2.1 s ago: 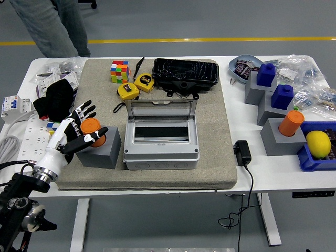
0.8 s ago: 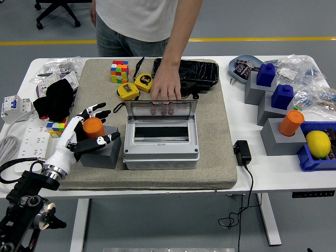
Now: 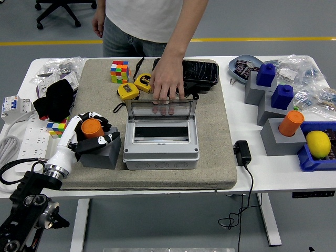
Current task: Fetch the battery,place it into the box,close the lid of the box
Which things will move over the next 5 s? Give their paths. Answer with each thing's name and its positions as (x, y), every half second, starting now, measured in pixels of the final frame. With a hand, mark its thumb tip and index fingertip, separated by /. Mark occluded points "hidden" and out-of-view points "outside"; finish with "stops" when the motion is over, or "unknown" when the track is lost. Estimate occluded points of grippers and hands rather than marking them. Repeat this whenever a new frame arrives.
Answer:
orange cylindrical battery: (94, 133) (92, 134) (90, 133) (89, 131) (86, 127) (85, 119) (99, 120) (121, 129) (130, 131) (141, 131) (148, 131)
left robot hand: (119, 134)/(108, 121) (119, 134)/(108, 129) (116, 130)/(102, 129) (116, 128)/(100, 125) (115, 123)/(98, 117) (116, 116)/(98, 110) (133, 121)/(115, 113) (156, 137)/(138, 123) (162, 143)/(147, 122) (171, 146)/(158, 122) (179, 147)/(167, 122)
right robot hand: (311, 248)/(323, 251) (312, 248)/(324, 251) (312, 247)/(324, 251) (313, 246)/(325, 251) (314, 245)/(326, 251) (315, 245)/(327, 251) (317, 245)/(329, 251) (318, 244)/(329, 251) stops

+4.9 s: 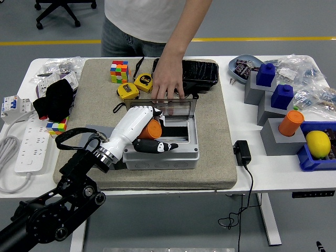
orange cylindrical battery: (146, 130) (156, 135) (155, 133) (157, 128) (159, 125) (160, 127) (160, 132) hidden hidden hidden hidden
left robot hand: (177, 146)/(164, 121) (187, 152)/(175, 126) (184, 149)/(173, 124) (185, 144)/(174, 120) (187, 140)/(176, 117) (188, 143)/(177, 119) (189, 148)/(179, 122) (192, 142)/(189, 116) (196, 124)/(191, 94) (182, 104)/(175, 72) (178, 101)/(168, 71)
human hand on the left: outside outside (85, 28)/(97, 34) (100, 30)/(103, 34) stops
human hand on the right: (152, 92)/(154, 112) (152, 92)/(154, 112) (152, 92)/(154, 112) (151, 91)/(153, 109) (151, 89)/(153, 101) (151, 87)/(153, 99) (151, 88)/(154, 108) stops

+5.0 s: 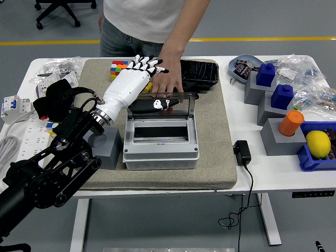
transparent hinged box lid: (160, 106) (160, 107) (161, 110) (160, 106) (160, 106) (160, 107) (161, 112) (163, 119) (162, 126) (162, 129) (162, 129)
left robot hand: (178, 101)/(168, 71) (177, 109)/(163, 93) (181, 114)/(168, 99) (190, 127)/(180, 109) (180, 108)/(170, 88) (174, 111)/(164, 87) (176, 115)/(160, 104) (183, 127)/(165, 117) (182, 127)/(164, 118) (165, 100)/(151, 85) (113, 68)/(110, 45)
human hand on the left: (100, 30)/(102, 34) (100, 29)/(102, 33) (99, 28)/(102, 32) (97, 25)/(100, 29) (95, 22)/(99, 27) outside outside outside outside outside outside
human hand on the right: (152, 89)/(154, 110) (151, 89)/(154, 110) (150, 89)/(153, 109) (150, 88)/(153, 110) (150, 88)/(153, 110) (150, 88)/(153, 110) (149, 88)/(152, 108) (152, 87)/(156, 111) (150, 86)/(155, 111) (120, 62)/(129, 71) (82, 36)/(90, 38)

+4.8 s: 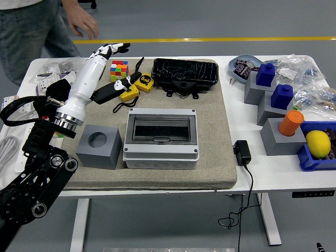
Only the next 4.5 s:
left robot hand: (141, 74)/(129, 45) (72, 58)/(80, 47) (41, 64)/(65, 62) (43, 71)/(60, 71) (48, 78)/(57, 80) (57, 82)/(60, 84) (64, 84)/(66, 82) (71, 85)/(66, 82) (75, 90)/(66, 82) (74, 90)/(66, 82)

